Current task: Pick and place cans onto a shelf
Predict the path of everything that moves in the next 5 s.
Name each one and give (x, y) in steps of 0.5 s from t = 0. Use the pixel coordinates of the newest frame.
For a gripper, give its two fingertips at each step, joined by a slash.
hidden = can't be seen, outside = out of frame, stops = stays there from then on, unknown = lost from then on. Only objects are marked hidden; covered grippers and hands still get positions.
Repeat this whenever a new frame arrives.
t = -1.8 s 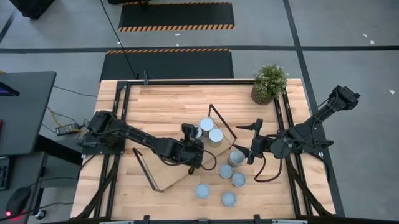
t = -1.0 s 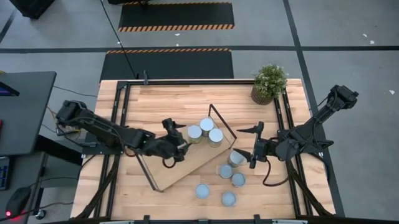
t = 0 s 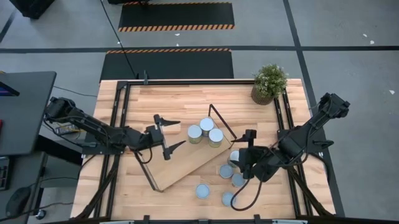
tall silver can: (236, 159) (236, 159) (236, 159) (236, 159) (236, 159) (231, 162) (214, 162) (204, 155) (202, 149) (201, 148) hidden
robot's right gripper: (231, 161)/(232, 142) (245, 168)/(246, 150) (245, 163)/(248, 146) (238, 167)/(240, 151) (235, 166)/(236, 151) (235, 169)/(234, 154) (215, 174)/(210, 158) (206, 163)/(199, 150) (204, 160)/(198, 144) (204, 155)/(199, 139) (195, 157)/(189, 141)

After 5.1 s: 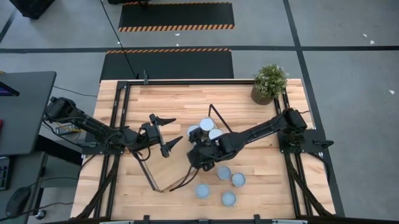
small green-labelled can: (224, 173) (224, 173) (224, 173) hidden hidden hidden hidden hidden (208, 172) (193, 169) hidden
robot's right gripper: (195, 156)/(189, 141) (197, 152)/(192, 137) (203, 169)/(198, 151) (216, 179)/(214, 160) (218, 180)/(217, 163) (223, 180)/(221, 164) (224, 177)/(222, 164) (217, 178)/(213, 164) (208, 180)/(202, 165) (196, 177)/(189, 163) (186, 167)/(180, 155)

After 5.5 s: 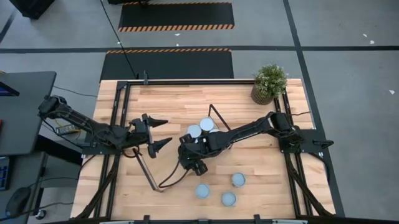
robot's right gripper: (188, 164)/(182, 152) (189, 163)/(183, 150) (187, 158)/(181, 144) (184, 153)/(178, 140) (184, 152)/(178, 139) (189, 162)/(182, 150) (225, 186)/(215, 173) (236, 187)/(228, 173) (240, 190)/(231, 177) (244, 186)/(235, 174) (239, 181)/(231, 170)

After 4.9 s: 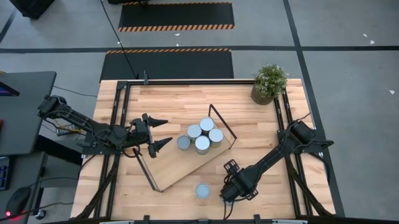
robot's right gripper: (241, 184)/(234, 174) (217, 176)/(210, 164) (199, 176)/(191, 164) (193, 167)/(186, 156) (195, 164)/(188, 151) (194, 163)/(188, 149) (195, 169)/(187, 156) (202, 191)/(194, 175) (208, 203)/(198, 189) (208, 201)/(196, 187) (207, 199)/(196, 185)

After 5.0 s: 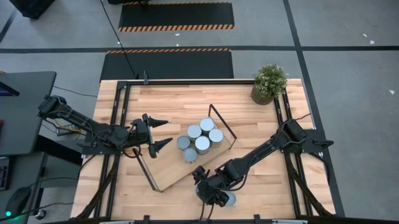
short silver can: (202, 191) (200, 189) (191, 180) (182, 167) (181, 163) stops
robot's right gripper: (207, 199)/(196, 185) (205, 196)/(195, 184) (194, 186)/(187, 173) (183, 174)/(178, 160) (183, 170)/(178, 156) (184, 170)/(178, 155) (206, 186)/(197, 171) (230, 206)/(219, 193) (236, 203)/(224, 191) (243, 196)/(230, 187) (238, 202)/(226, 192)

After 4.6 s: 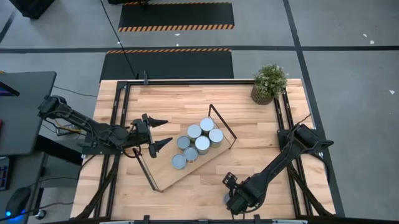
short silver can: (230, 198) (229, 199) (228, 200) (206, 187) (183, 183) (173, 183) (172, 181) (170, 178) (167, 174) stops
robot's right gripper: (245, 195)/(232, 186) (237, 203)/(224, 194) (233, 204)/(222, 195) (211, 193)/(202, 183) (185, 190)/(177, 180) (177, 186)/(168, 177) (176, 186)/(167, 177) (176, 183)/(166, 172) (172, 180)/(164, 168) (178, 182)/(170, 168) (201, 174)/(197, 158)

